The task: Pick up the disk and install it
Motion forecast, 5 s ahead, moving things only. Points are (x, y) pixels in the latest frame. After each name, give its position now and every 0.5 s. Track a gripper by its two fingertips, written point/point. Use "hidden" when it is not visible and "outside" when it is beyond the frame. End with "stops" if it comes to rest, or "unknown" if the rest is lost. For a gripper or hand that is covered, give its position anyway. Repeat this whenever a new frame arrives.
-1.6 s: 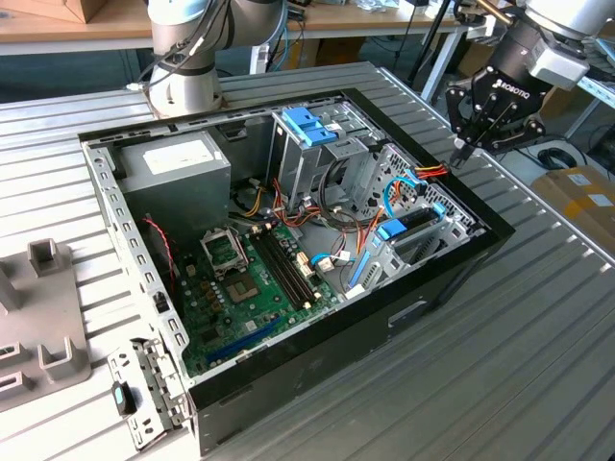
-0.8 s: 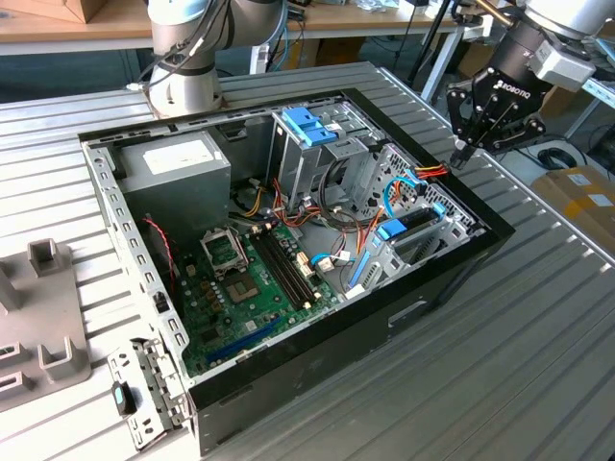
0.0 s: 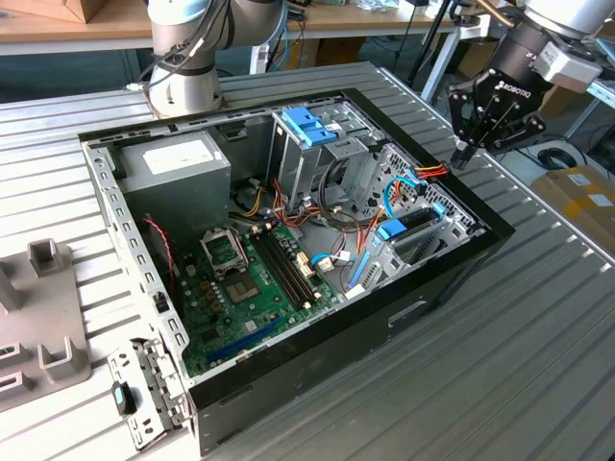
gripper: (459, 162)/(459, 162) (459, 162)/(459, 162) (458, 158)/(458, 158) (454, 153)/(454, 153) (455, 153)/(455, 153) (458, 152)/(459, 152) stops

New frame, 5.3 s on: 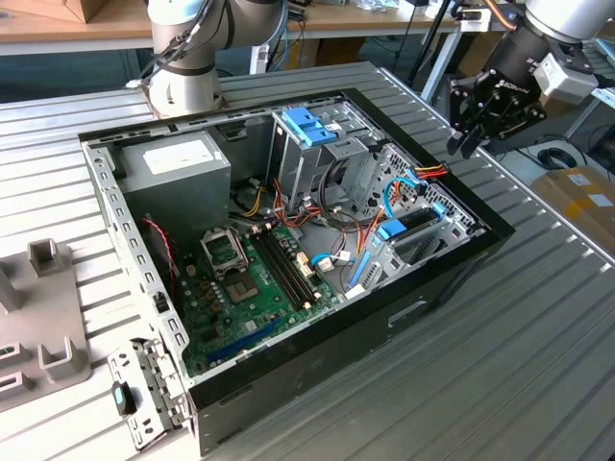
gripper: (453, 147)/(465, 150) (451, 147)/(468, 150) (452, 147)/(469, 151) (452, 148)/(470, 152) (453, 150)/(470, 154) (451, 154)/(469, 157) (450, 156)/(467, 158) (448, 159)/(464, 161) (446, 161)/(463, 163) stops

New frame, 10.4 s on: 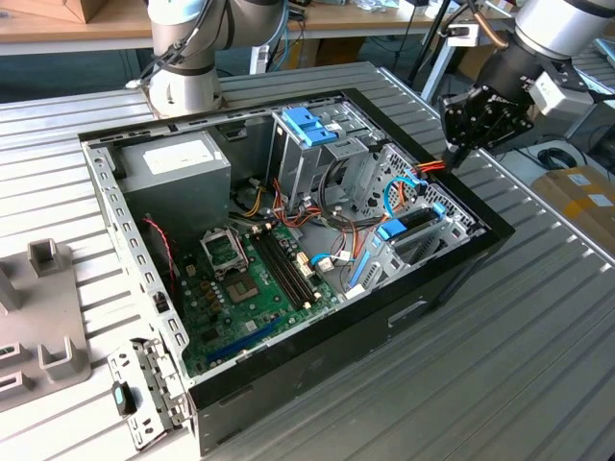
gripper: (449, 159)/(453, 160) (451, 161)/(456, 162) (455, 165)/(459, 166) (456, 168)/(461, 168) (455, 169)/(460, 170) (453, 171)/(458, 171) (452, 172)/(456, 172) (450, 173)/(454, 173) (448, 173)/(452, 174) stops

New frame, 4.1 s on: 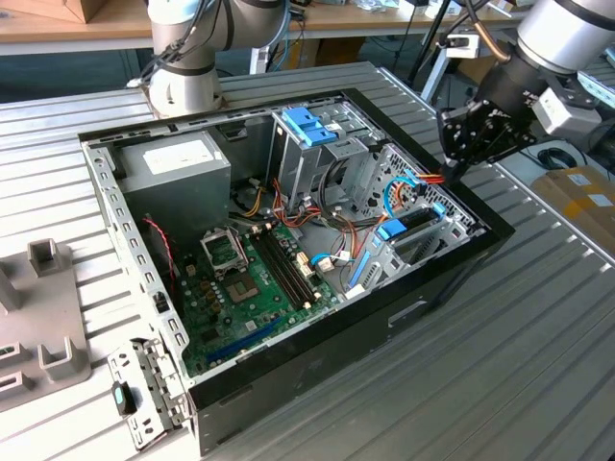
multicolored power cable: (415, 187) (412, 188) (410, 189) (407, 189) (406, 190) (404, 190) (403, 191) (401, 192) (400, 192) stops
gripper: (447, 174)/(452, 174) (445, 175)/(449, 175) (443, 175)/(447, 176) (441, 176)/(445, 177) (439, 177)/(444, 177) (438, 177)/(443, 178) (437, 178)/(441, 178) (435, 178)/(440, 179) (434, 179)/(439, 179) stops

